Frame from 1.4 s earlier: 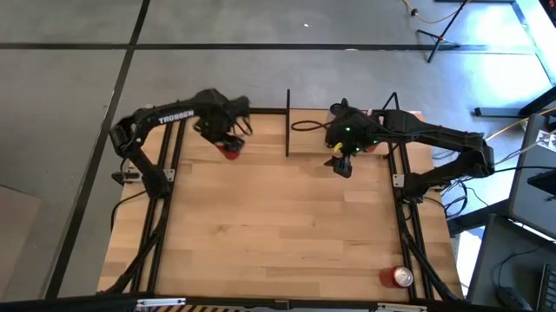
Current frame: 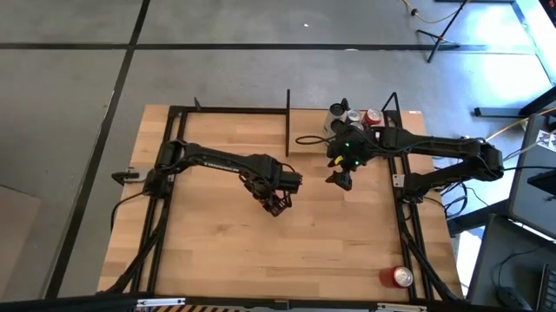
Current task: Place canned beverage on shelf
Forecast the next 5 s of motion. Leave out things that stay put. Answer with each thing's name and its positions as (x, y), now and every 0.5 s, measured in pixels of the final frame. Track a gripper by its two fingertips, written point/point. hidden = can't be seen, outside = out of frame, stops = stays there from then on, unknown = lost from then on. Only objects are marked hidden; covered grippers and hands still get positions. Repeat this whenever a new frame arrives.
robot's left gripper: (257, 195)/(267, 205) (258, 194)/(271, 206) (251, 188)/(260, 204) (217, 187)/(223, 206) (202, 195)/(207, 212) stops
robot's right gripper: (326, 181)/(328, 167) (326, 181)/(328, 168) (321, 178)/(324, 165) (293, 182)/(294, 166) (263, 197)/(265, 180) (262, 204)/(265, 188) (265, 204)/(267, 188) (265, 205)/(267, 190) (265, 209)/(267, 194) (264, 209)/(266, 194) (264, 208)/(267, 188)

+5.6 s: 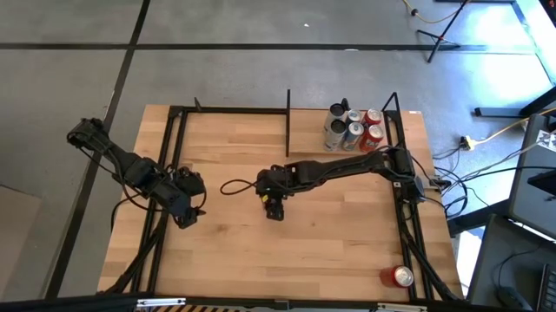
red soda can: (268, 199) hidden hidden hidden (310, 125) stops
robot's left gripper: (202, 195)/(205, 213) (202, 195)/(206, 212) (205, 189)/(209, 207) (207, 183)/(212, 201) (207, 183)/(212, 201) (206, 184)/(212, 201) (206, 184)/(212, 201) (207, 184)/(212, 202) (215, 189)/(220, 206) (241, 197)/(245, 214) (248, 202)/(253, 220)
robot's right gripper: (264, 206)/(266, 191) (276, 192)/(277, 176) (300, 146)/(303, 131) (308, 125)/(310, 111) (305, 130)/(308, 117) (305, 131)/(308, 119) (306, 126)/(310, 109) (306, 167)/(310, 150) (347, 222)/(353, 202) (394, 263)/(400, 242) (401, 284)/(412, 268)

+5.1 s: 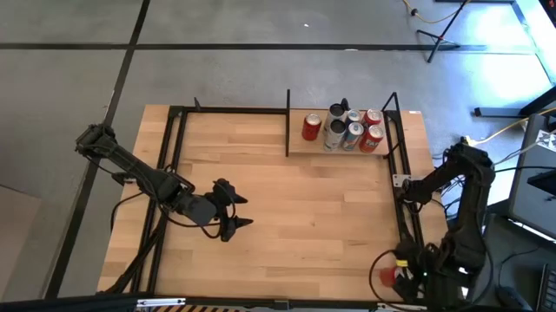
red soda can: (396, 277) (396, 277) (396, 277) (396, 278) (391, 275) (367, 259) (328, 193) (309, 149) (309, 141) stops
robot's left gripper: (248, 202)/(253, 220) (248, 203)/(252, 221) (248, 204)/(252, 222) (248, 204)/(252, 222) (247, 204)/(251, 222) (245, 210)/(245, 229) (226, 191)/(224, 209) (218, 177)/(214, 195) (212, 170)/(209, 189) stops
robot's right gripper: (398, 285)/(410, 271) (395, 283)/(409, 270) (392, 286)/(407, 270) (393, 287)/(407, 273) (394, 287)/(405, 273) (374, 268)/(378, 251) (332, 198)/(338, 182) (308, 148)/(314, 134) (311, 144)/(315, 131) stops

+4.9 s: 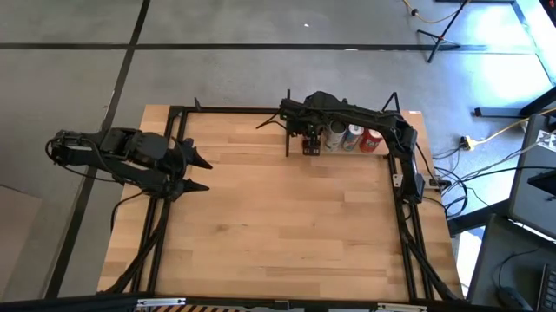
robot's left gripper: (213, 169)/(210, 187) (213, 169)/(210, 187) (213, 169)/(210, 187) (220, 166)/(219, 181) (225, 174)/(225, 174) (228, 171)/(228, 171) (235, 185)/(234, 186) (214, 182)/(213, 183) (217, 188)/(216, 189) stops
robot's right gripper: (311, 143)/(312, 129) (311, 143)/(313, 126) (312, 140)/(314, 121) (300, 137)/(304, 122) (320, 142)/(321, 141) (358, 148)/(358, 146) (364, 168)/(363, 166) (353, 170)/(353, 168) (351, 168)/(350, 166) (347, 172)/(347, 170) (347, 172)/(347, 171)

